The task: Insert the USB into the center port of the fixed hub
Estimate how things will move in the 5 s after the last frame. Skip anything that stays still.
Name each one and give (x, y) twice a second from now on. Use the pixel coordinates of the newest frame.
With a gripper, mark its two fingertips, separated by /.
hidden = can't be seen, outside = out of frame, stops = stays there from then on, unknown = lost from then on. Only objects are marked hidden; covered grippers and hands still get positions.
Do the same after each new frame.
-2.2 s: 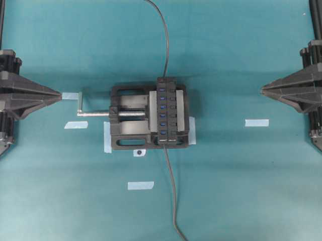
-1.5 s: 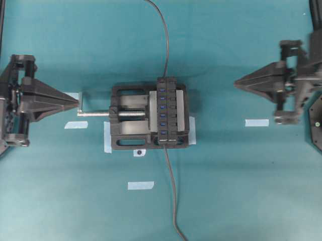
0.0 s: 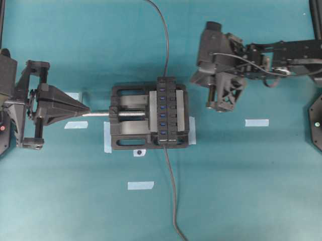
right gripper: (190, 80)/(190, 82) (181, 76)/(181, 79) (175, 75)/(175, 81) (172, 73)/(172, 84) (168, 71)/(168, 88) (166, 70)/(165, 89) (163, 72)/(163, 89) (161, 77)/(161, 86) (161, 80)/(161, 84) stops

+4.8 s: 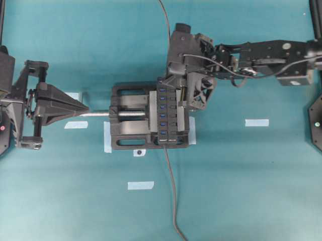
black USB plug with cable: (163, 81) (162, 83) (162, 89) (163, 94) (163, 100) (162, 103) stops
right gripper: (162, 80)/(162, 84) (160, 82)/(160, 86) (160, 89)/(160, 93) (160, 94)/(160, 98) (160, 100)/(160, 104) (160, 103)/(160, 107) stops

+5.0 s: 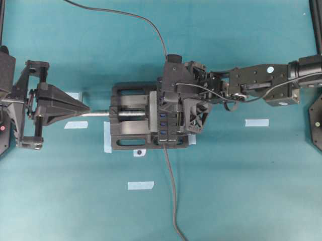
right gripper: (160, 105)/(160, 109) (160, 105)/(160, 109) (161, 103)/(161, 110) (161, 99)/(161, 111) (161, 96)/(161, 111) (162, 93)/(162, 111) (163, 93)/(162, 111) (166, 92)/(165, 110) (172, 92)/(171, 110) (176, 92)/(175, 110) (176, 92)/(175, 110)

